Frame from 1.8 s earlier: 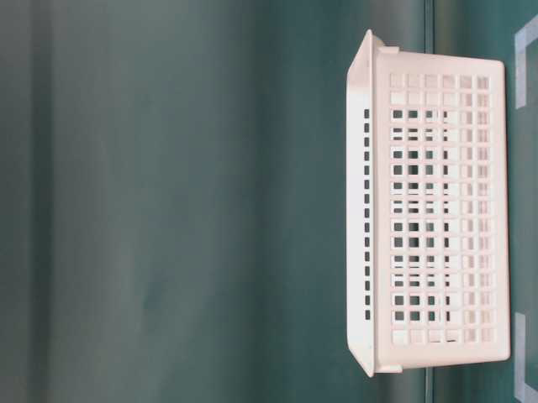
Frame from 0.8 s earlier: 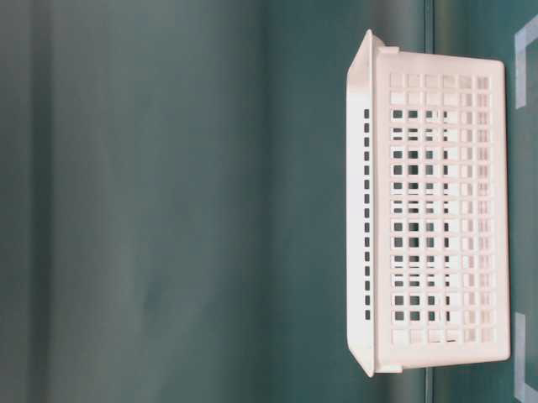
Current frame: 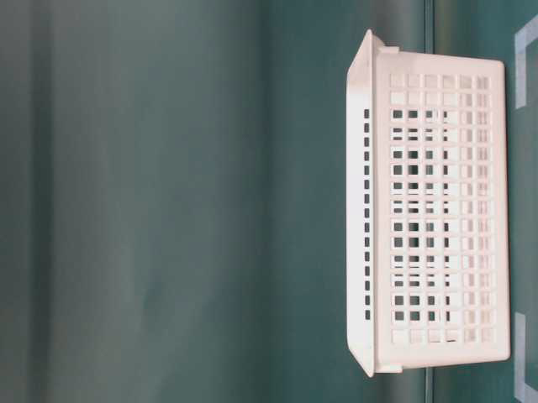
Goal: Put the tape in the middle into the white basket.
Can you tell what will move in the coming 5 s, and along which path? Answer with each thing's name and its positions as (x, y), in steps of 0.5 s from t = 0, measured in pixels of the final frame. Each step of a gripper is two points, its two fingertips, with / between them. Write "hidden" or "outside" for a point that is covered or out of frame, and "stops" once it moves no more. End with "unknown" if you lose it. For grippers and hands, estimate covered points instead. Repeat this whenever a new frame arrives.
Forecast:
black robot gripper: outside (331, 36)/(312, 67) (397, 106)/(367, 125) (471, 127)/(430, 146) (521, 155)/(473, 168) (536, 171)/(516, 182) (536, 187)/(536, 196) (536, 197)/(536, 199) (536, 206)/(536, 204) (536, 212)/(536, 210) (536, 216)/(536, 214)

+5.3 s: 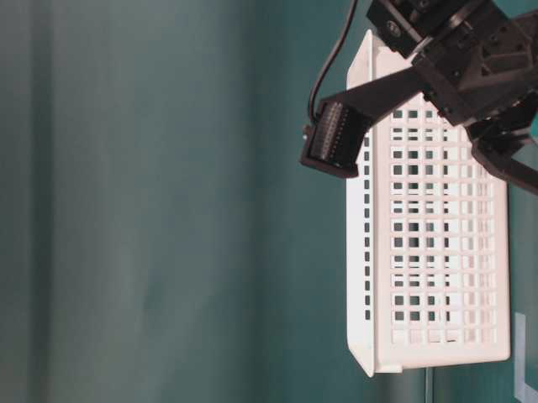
teal tape roll: hidden hidden hidden (483, 209) (393, 201) (354, 196) (334, 187) (334, 182) (340, 180) (346, 177) (470, 180)
black robot gripper: (536, 218)/(536, 217) (536, 222)/(536, 220) (536, 231)/(536, 228) (507, 232)/(493, 229) (400, 224)/(393, 221) (357, 218)/(354, 216) (336, 209)/(337, 206) (336, 205)/(338, 202) (343, 202)/(344, 198) (349, 199)/(350, 195) (352, 205)/(352, 199)

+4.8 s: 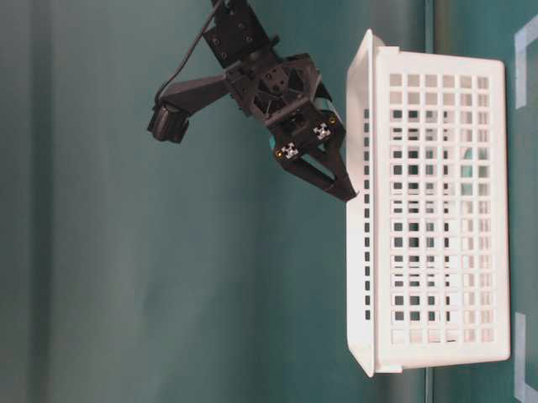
teal tape roll: (469, 174) (472, 191) (474, 200) stops
black robot gripper: (351, 199)/(352, 194) (352, 215)/(352, 209) (365, 231)/(356, 223) (380, 213)/(362, 212) (392, 190)/(367, 198) outside outside outside outside outside outside

